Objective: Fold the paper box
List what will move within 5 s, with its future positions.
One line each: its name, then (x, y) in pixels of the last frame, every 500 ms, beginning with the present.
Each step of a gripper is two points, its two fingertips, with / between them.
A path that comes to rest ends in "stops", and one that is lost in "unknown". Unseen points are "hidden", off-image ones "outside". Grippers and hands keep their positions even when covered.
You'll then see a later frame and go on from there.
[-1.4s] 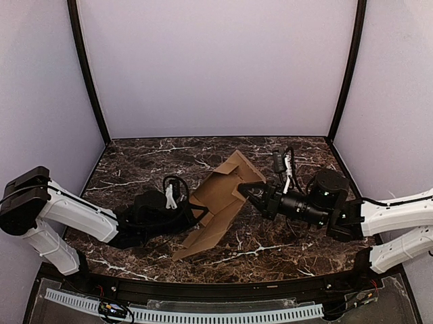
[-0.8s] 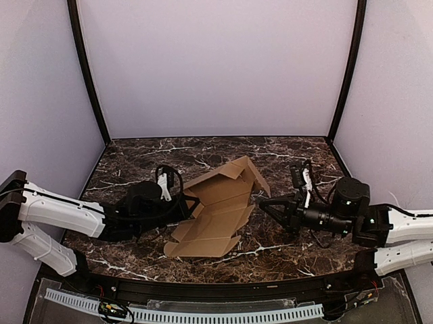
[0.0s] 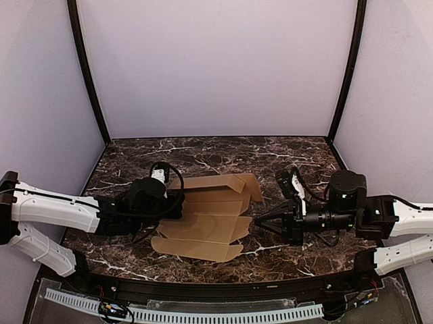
brown cardboard box: (208, 215) (209, 214) (210, 213) (211, 214) (209, 216) (207, 219) (202, 223) (200, 222) (201, 217) (202, 211) (201, 210)
robot's right gripper: (255, 222)/(255, 222) (247, 217)/(247, 217) (250, 225)/(250, 225) (259, 218)/(259, 218) (277, 198)/(281, 192) (264, 204)/(268, 195) (250, 219)/(252, 206) (237, 221)/(241, 206) (227, 211)/(238, 196) (221, 190)/(233, 180) (221, 175)/(225, 172)

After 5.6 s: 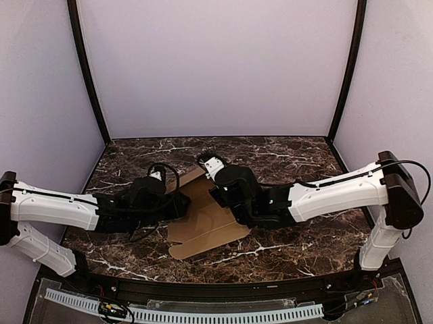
brown cardboard box: (206, 213) (241, 221) (239, 241) (236, 245) (235, 248) (234, 251) (234, 252) (234, 253) (234, 254) (234, 254) (238, 255)
robot's left gripper: (175, 203)/(189, 199) (180, 200)/(195, 203) (206, 182)/(207, 182) (227, 197)/(227, 197) (231, 203)/(232, 203) (230, 207)/(231, 207) (230, 208)/(230, 208) (233, 208)/(233, 208) (238, 210)/(239, 210) (242, 211)/(242, 211) (243, 212)/(243, 212)
robot's right gripper: (222, 171)/(222, 170) (248, 184)/(249, 184) (229, 204)/(229, 204) (225, 206)/(225, 206) (224, 210)/(225, 207) (226, 217)/(230, 210) (232, 223)/(236, 216) (233, 221)/(235, 217) stops

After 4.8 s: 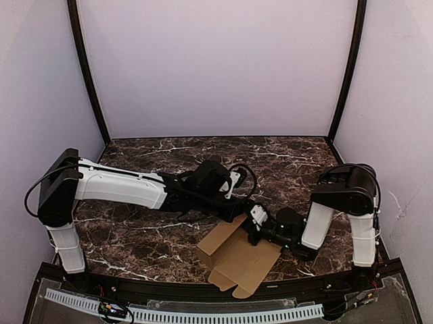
brown cardboard box: (239, 255) (238, 255) (237, 254) (236, 254) (235, 253) (235, 253) (232, 246) (221, 246) (217, 246) stops
robot's left gripper: (243, 212)/(243, 212) (243, 212)/(243, 213) (244, 212)/(244, 213) (243, 213)/(243, 213) (243, 213)/(243, 213) (240, 211)/(240, 211) (220, 192)/(226, 195) (178, 200)/(189, 205) (171, 203)/(182, 208) (181, 205)/(193, 212) (213, 199)/(213, 199)
robot's right gripper: (235, 218)/(236, 218) (235, 217)/(237, 214) (235, 214)/(236, 214) (235, 213)/(236, 212) (234, 213)/(237, 210) (238, 220)/(246, 212) (238, 212)/(239, 212) (226, 207)/(227, 206) (219, 216)/(224, 205) (241, 215)/(248, 204) (260, 222)/(267, 213)

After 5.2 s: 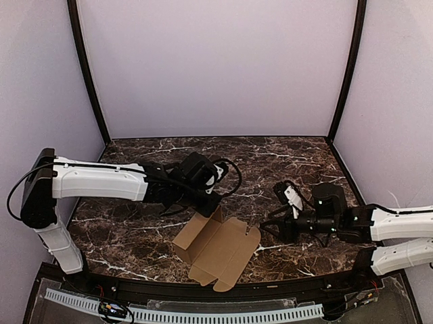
brown cardboard box: (216, 246) (216, 246) (216, 246) (214, 248) (214, 248) (212, 248) (212, 248) (212, 248) (211, 247) stops
robot's left gripper: (215, 202)/(216, 202) (218, 205)/(218, 205) (217, 205)/(218, 206) (214, 205)/(215, 206) (201, 180)/(209, 184) (182, 208)/(194, 214) (179, 218)/(195, 225) (180, 226)/(197, 230) (178, 231)/(193, 231) (179, 232)/(194, 230) (174, 231)/(188, 228)
robot's right gripper: (261, 226)/(268, 217) (263, 229)/(270, 220) (261, 233)/(269, 225) (253, 250)/(262, 245) (245, 257)/(256, 256) (238, 257)/(249, 258) (239, 257)/(250, 259) (240, 257)/(250, 259) (238, 253)/(247, 259) (236, 249)/(244, 257) (237, 246)/(245, 257)

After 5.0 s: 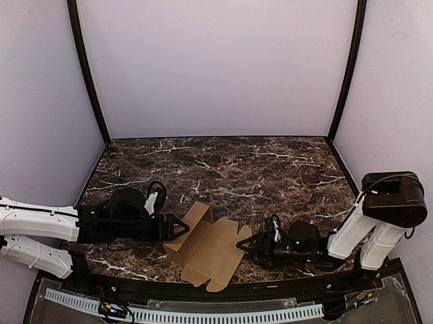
brown cardboard box: (208, 246) (208, 246) (208, 246) (206, 244) (202, 239) (209, 238) (220, 237) (232, 230) (234, 228) (235, 233) (241, 241)
robot's left gripper: (174, 231)/(188, 228) (172, 233)/(186, 230) (174, 235)/(188, 232) (179, 235)/(192, 233) (184, 237)/(197, 236) (194, 239)/(205, 238) (210, 240)/(214, 239) (220, 239)/(221, 239) (219, 246)/(222, 246) (192, 243)/(196, 242) (177, 222)/(184, 223)
robot's right gripper: (237, 246)/(245, 256) (235, 244)/(244, 257) (232, 242)/(242, 253) (222, 232)/(231, 241) (209, 227)/(217, 233) (201, 227)/(211, 229) (212, 233)/(225, 228) (216, 232)/(229, 222) (221, 244)/(231, 228) (225, 253)/(233, 234) (247, 271)/(249, 247)

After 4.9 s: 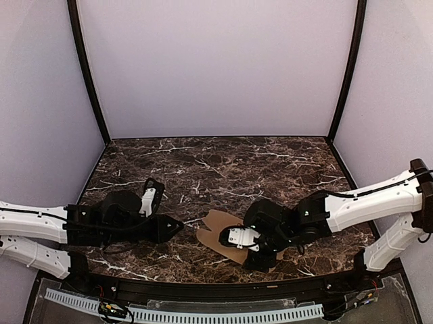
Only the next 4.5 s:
brown cardboard box: (242, 240) (241, 243) (241, 243) (241, 243) (240, 241) (238, 235) (226, 227) (217, 223) stops
robot's left gripper: (176, 225)/(183, 225) (183, 197)/(196, 203) (169, 195)/(188, 210) (162, 209)/(181, 226) (155, 212)/(174, 227) (157, 212)/(175, 227) (164, 202)/(182, 220) (170, 198)/(183, 212) (177, 204)/(182, 211) (181, 211)/(181, 211)
robot's right gripper: (244, 269)/(247, 246) (256, 255)/(258, 227) (266, 242)/(278, 214) (242, 254)/(248, 224) (232, 249)/(232, 231) (232, 228)/(232, 228) (221, 202)/(221, 202) (216, 206)/(216, 206) stops

